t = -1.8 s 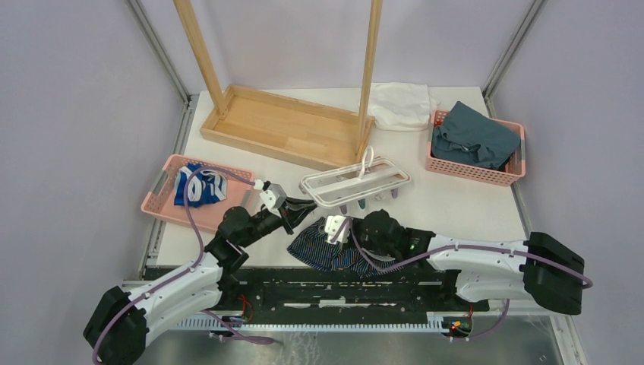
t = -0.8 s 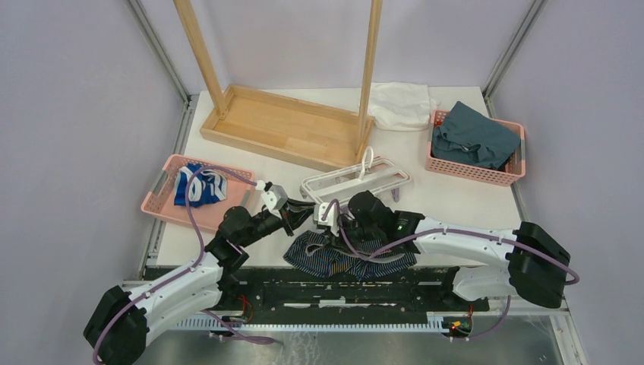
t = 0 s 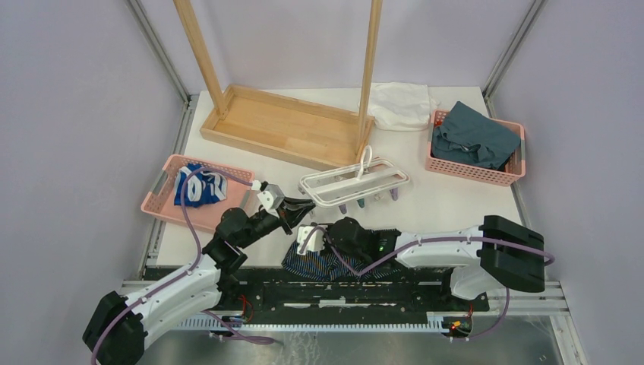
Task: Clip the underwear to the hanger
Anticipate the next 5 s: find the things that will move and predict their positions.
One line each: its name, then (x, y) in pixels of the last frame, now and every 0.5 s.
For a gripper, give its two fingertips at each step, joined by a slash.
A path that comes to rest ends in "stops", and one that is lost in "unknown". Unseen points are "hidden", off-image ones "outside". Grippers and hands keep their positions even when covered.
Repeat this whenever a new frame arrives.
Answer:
robot's right gripper: (322, 228)/(322, 228) (320, 256)/(320, 240) (314, 264)/(311, 248) (317, 251)/(314, 242) (318, 244)/(318, 244) (326, 234)/(326, 234) (326, 241)/(326, 241) (320, 256)/(320, 242) (314, 272)/(310, 259) (312, 261)/(309, 253) (312, 251)/(312, 251)

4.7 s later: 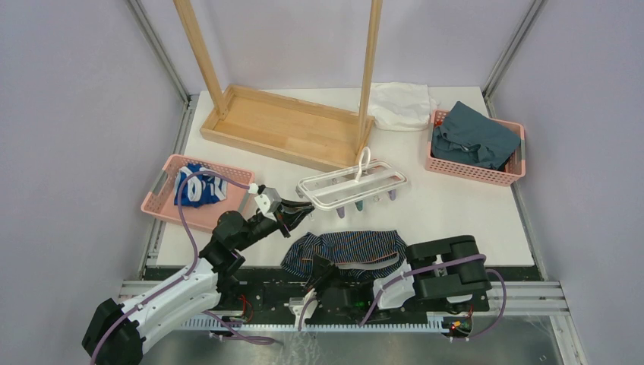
robot's right gripper: (312, 256)/(312, 255) (316, 235)/(316, 235) (321, 241)/(321, 241) (320, 247)/(320, 247) (314, 267)/(312, 252) (310, 268)/(309, 254) (314, 258)/(314, 247) (323, 236)/(323, 236) (334, 240)/(334, 240) (314, 252)/(314, 252) (328, 245)/(329, 245)

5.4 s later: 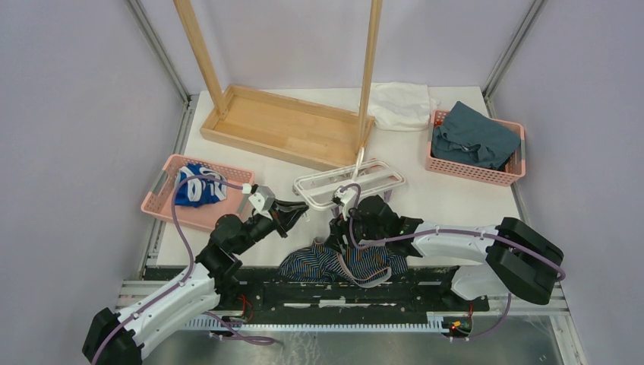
robot's right gripper: (324, 243)/(334, 231) (324, 250)/(338, 235) (313, 248)/(326, 232) (314, 240)/(316, 237) (315, 244)/(315, 244) (313, 248)/(324, 231) (317, 248)/(331, 233) (318, 251)/(330, 238) (321, 249)/(328, 242) (317, 251)/(325, 242) (318, 242)/(318, 242)

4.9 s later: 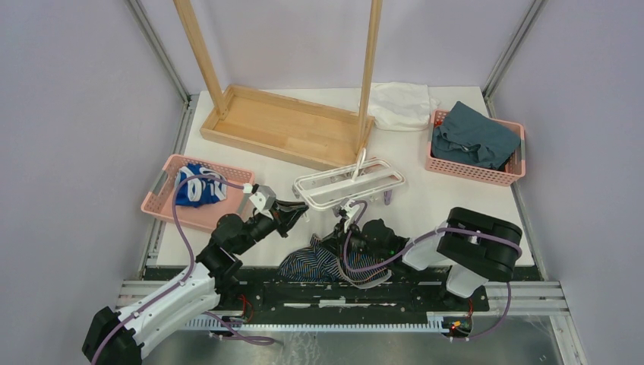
robot's left gripper: (306, 204)/(307, 204) (310, 206)/(311, 206) (317, 213)/(317, 214) (321, 222)/(322, 222) stops
robot's right gripper: (318, 242)/(319, 242) (317, 241)/(317, 241) (319, 245)/(319, 245) (328, 239)/(328, 239) (325, 240)/(325, 240) (324, 238)/(324, 238) (324, 236)/(324, 236) (322, 238)/(322, 238) (323, 235)/(323, 235) (324, 231)/(324, 231) (325, 229)/(325, 229)

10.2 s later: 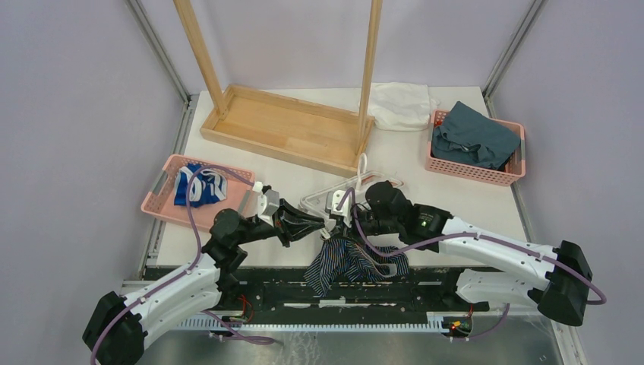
robot's right gripper: (331, 233)/(331, 233) (330, 235)/(330, 235) (333, 233)/(333, 233) (336, 230)/(336, 230) (334, 231)/(334, 231) (333, 235)/(333, 235) (335, 232)/(335, 232) (338, 240)/(338, 240) (330, 242)/(330, 242) (331, 246)/(331, 246) (336, 247)/(336, 247)

